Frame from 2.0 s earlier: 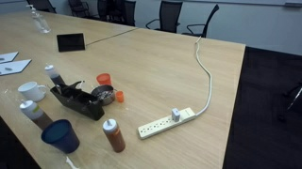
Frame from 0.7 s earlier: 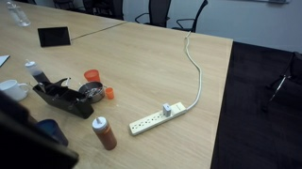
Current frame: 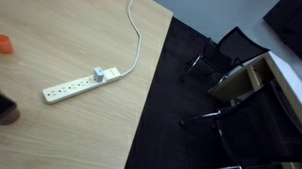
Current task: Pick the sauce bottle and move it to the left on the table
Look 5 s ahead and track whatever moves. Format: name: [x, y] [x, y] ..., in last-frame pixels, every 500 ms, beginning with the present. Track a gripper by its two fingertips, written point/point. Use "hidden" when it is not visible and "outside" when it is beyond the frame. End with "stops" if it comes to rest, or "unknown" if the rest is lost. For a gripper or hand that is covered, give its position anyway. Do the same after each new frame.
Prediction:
black robot gripper: [16, 105]/[0, 89] [41, 94]/[9, 67] [15, 87]/[0, 75] outside outside outside [7, 98]/[0, 101] [14, 101]/[0, 106] [17, 102]/[0, 109] [11, 101]/[0, 108] [9, 96]/[0, 104]

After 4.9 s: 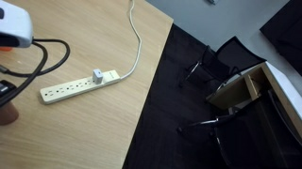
red-brown sauce squeeze bottle with white cap: [4, 109] [4, 98] hidden hidden hidden hidden hidden hidden hidden hidden hidden
black robot gripper: [8, 100]/[0, 108] [9, 86]/[0, 95] outside outside outside outside outside outside outside outside outside

